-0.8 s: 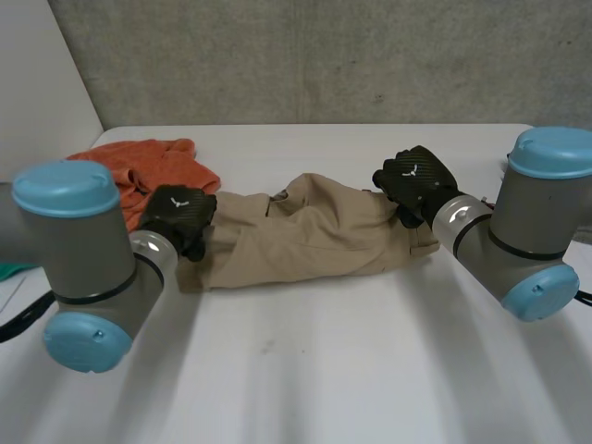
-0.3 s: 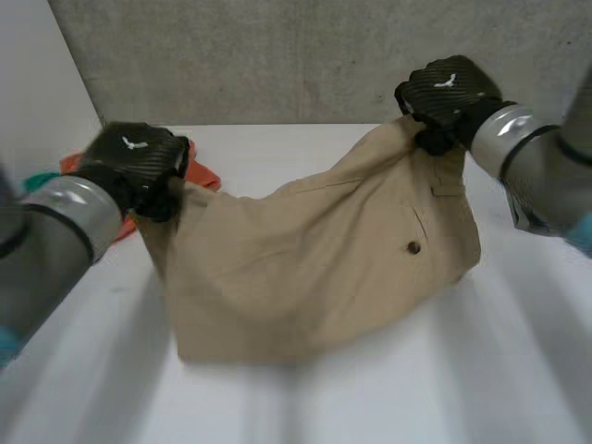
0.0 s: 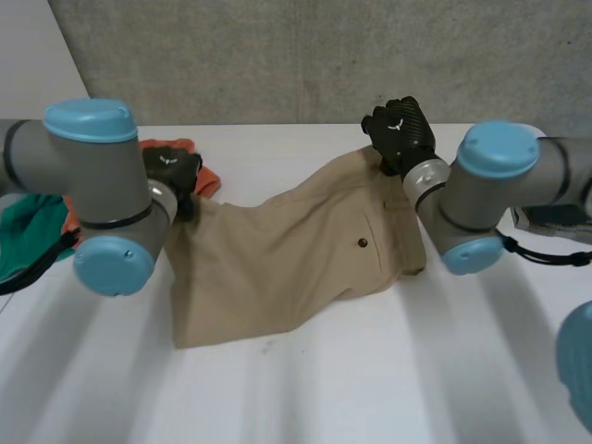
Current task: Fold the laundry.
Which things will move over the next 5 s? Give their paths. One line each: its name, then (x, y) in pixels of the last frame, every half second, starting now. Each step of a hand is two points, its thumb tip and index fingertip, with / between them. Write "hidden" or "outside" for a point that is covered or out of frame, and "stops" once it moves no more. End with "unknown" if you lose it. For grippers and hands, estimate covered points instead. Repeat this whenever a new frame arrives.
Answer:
khaki shorts: (293, 250) (296, 254) (288, 240) (285, 229) (289, 222) (292, 215) (288, 207) (283, 200) (276, 190) (266, 174) (293, 236)
left robot hand: (189, 216)/(199, 191) (176, 243)/(192, 180) (184, 291)/(205, 234) (187, 298)/(208, 248) (180, 244)/(199, 203) (173, 191)/(190, 158) (172, 176)/(185, 147) (172, 161)/(180, 135) (171, 153)/(177, 129) outside (188, 100)/(187, 9)
right robot hand: (384, 169)/(372, 142) (423, 204)/(399, 151) (409, 251)/(381, 205) (399, 258)/(372, 221) (395, 207)/(377, 180) (391, 155)/(382, 140) (393, 143)/(384, 128) (396, 131)/(387, 116) (397, 124)/(388, 109) outside (397, 117)/(386, 28)

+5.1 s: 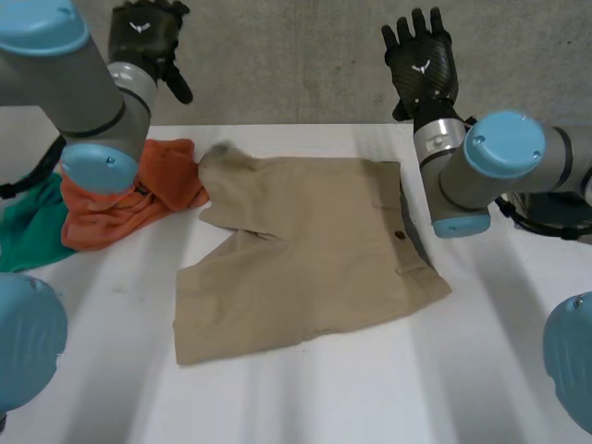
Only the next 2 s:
khaki shorts: (301, 252) (301, 252) (301, 252) (302, 249) (337, 301)
left robot hand: (188, 100)/(187, 9) (187, 210)/(206, 153) (184, 381)/(214, 325) (191, 356)/(214, 327) (166, 410)/(205, 375)
right robot hand: (397, 117)/(386, 28) (434, 226)/(403, 173) (438, 309)/(403, 272) (424, 288)/(406, 269) (491, 372)/(464, 358)

